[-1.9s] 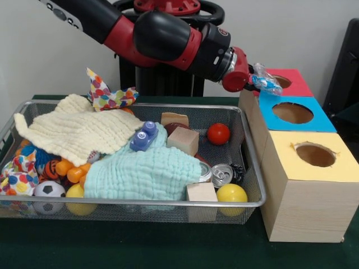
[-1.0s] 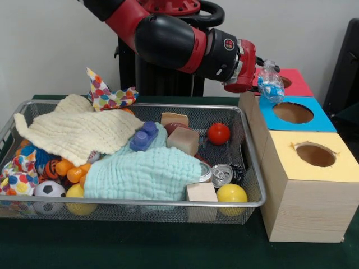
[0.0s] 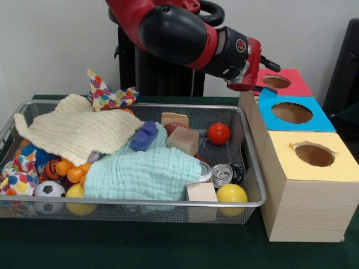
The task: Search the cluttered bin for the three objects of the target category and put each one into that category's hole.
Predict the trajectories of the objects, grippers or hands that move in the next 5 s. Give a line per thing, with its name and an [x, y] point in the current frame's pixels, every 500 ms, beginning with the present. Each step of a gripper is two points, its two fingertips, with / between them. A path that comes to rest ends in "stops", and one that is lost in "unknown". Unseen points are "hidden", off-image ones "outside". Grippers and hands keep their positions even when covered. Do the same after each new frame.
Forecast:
crumpled polka-dot paper: [109, 95] [109, 95] [109, 95] [109, 95] [109, 95] [108, 95] [102, 94] [102, 93] [111, 100] [110, 102] [107, 99]
gripper: [275, 87]/[277, 70] [273, 87]/[275, 69] [243, 80]/[242, 65] [220, 58]/[215, 46] [181, 82]/[175, 71] [153, 109]/[146, 99] [129, 92]/[121, 82] [109, 57]/[103, 46] [110, 106]/[103, 95] [106, 125]/[100, 114] [81, 106]/[78, 95]

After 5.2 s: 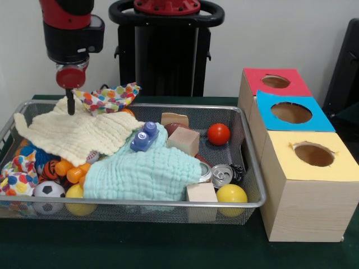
cream cloth: [77, 130] [77, 131] [77, 131] [77, 129] [77, 129] [82, 124] [101, 101] [142, 102] [164, 113] [151, 136] [146, 136]
gripper: [70, 109]/[68, 97] [73, 123]/[71, 111] [74, 128]/[73, 125] [73, 127]/[73, 127] [74, 126]/[74, 126] [71, 92]/[71, 92] [91, 65]/[91, 65] [141, 70]/[141, 70] [154, 79]/[154, 79] [137, 117]/[137, 117] [133, 122]/[133, 122]

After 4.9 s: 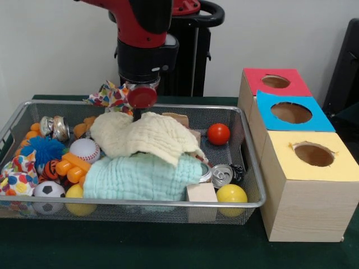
crushed gold and silver can: [55, 128] [55, 128] [55, 128] [55, 128] [55, 128] [55, 128] [55, 128] [55, 128] [53, 131] [54, 133] [58, 135]
gripper: [134, 122]/[134, 122] [133, 129]/[130, 117] [131, 129]/[128, 116] [132, 102]/[129, 90] [123, 81]/[121, 69] [82, 85]/[81, 72] [42, 93]/[43, 81] [42, 120]/[43, 107] [46, 131]/[47, 118] [41, 136]/[43, 124] [42, 139]/[45, 127]

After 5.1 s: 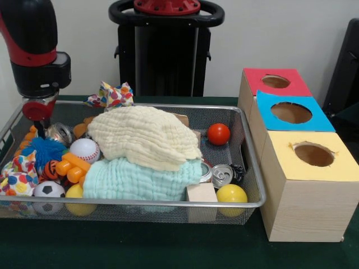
crushed gold and silver can: [59, 135] [62, 136] [70, 134] [71, 134] [76, 135] [75, 133] [67, 130] [58, 130] [62, 133] [65, 132] [65, 132]
gripper: [43, 139]/[46, 127] [46, 142]/[49, 131] [56, 143]/[58, 133] [57, 140]/[59, 129] [63, 141]/[64, 130] [62, 142]/[62, 129] [77, 126]/[75, 111] [79, 101]/[78, 86] [67, 111]/[68, 97] [46, 141]/[47, 127] [47, 143]/[48, 129]

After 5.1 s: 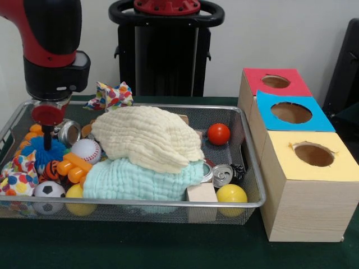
crumpled polka-dot paper: [19, 182] [19, 182] [19, 182] [19, 182] [19, 182] [20, 184] [19, 187] [19, 189] [20, 188] stops
gripper: [46, 143]/[48, 129] [28, 136]/[30, 122] [4, 141]/[7, 127] outside outside [9, 165]/[13, 151] [15, 175]/[19, 162] [13, 181]/[17, 168] [15, 175]/[15, 175] [18, 174]/[18, 174] [53, 153]/[53, 153]

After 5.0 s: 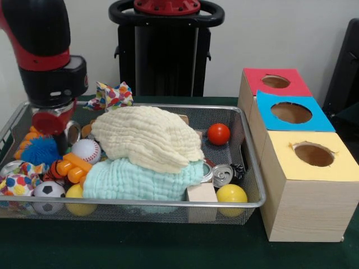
white baseball: [86, 153] [89, 152] [83, 156] [56, 156] stops
gripper: [54, 153]/[54, 153] [104, 126]/[104, 126] [95, 141]/[95, 141] [55, 141]/[55, 141] [25, 141]/[25, 141] [9, 149]/[9, 149] [8, 137]/[8, 137] outside outside outside outside

